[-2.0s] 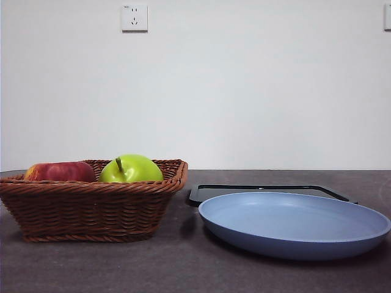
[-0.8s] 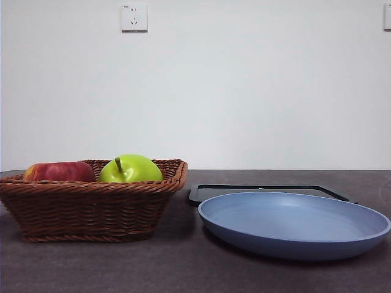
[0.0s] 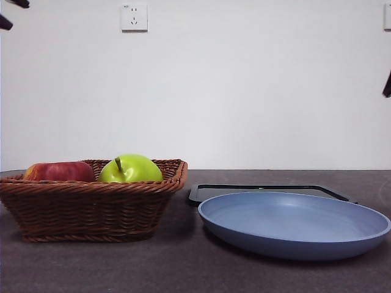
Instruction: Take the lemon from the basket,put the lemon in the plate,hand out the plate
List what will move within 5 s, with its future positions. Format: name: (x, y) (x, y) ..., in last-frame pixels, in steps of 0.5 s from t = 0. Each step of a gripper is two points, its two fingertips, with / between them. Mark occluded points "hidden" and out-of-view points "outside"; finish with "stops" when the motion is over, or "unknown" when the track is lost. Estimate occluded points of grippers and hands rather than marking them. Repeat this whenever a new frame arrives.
blue plate: (294, 225) (294, 225) (296, 223) (311, 155) (324, 111) (324, 112) (320, 110) (276, 139) (272, 139) stops
yellow lemon: hidden hidden hidden hidden hidden hidden (124, 122) (220, 21) (281, 113) (284, 118) (287, 122)
left gripper: (12, 27)/(29, 5) (8, 32)/(32, 2) (10, 33)/(34, 3) (50, 52)/(77, 15) (109, 114)/(142, 102) (115, 176)/(163, 176) (110, 122)/(148, 124) (203, 35)/(249, 13) (257, 117)/(321, 115) (255, 114)/(319, 106) (251, 92)/(310, 67)
right gripper: (385, 96)/(390, 101) (359, 183)/(390, 190) (368, 221)/(379, 230) (386, 147)/(389, 157) outside outside outside (355, 132)/(365, 141) (350, 133)/(360, 141) (350, 133)/(361, 143) (346, 134)/(355, 142)

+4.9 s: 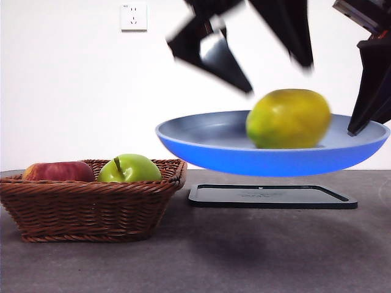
blue plate: (273, 143) (270, 140) (266, 155) (263, 187) stops
yellow lemon: (289, 120) (281, 126) (273, 147) (268, 179) stops
right gripper: (351, 134)/(361, 143) (333, 135)/(342, 140) (317, 152)/(327, 156) (315, 169)/(327, 174) (319, 102)/(330, 105) (302, 19)/(307, 19) (328, 18)/(332, 17) (337, 29)/(340, 30) (341, 35)/(344, 37) stops

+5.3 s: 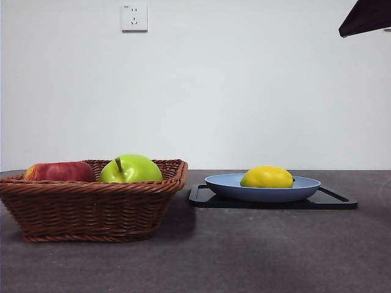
right gripper: (341, 35)/(344, 37) (341, 35)/(344, 37) (341, 35)/(344, 37) (341, 35)/(344, 37) (359, 10)/(362, 12) outside outside outside outside outside outside

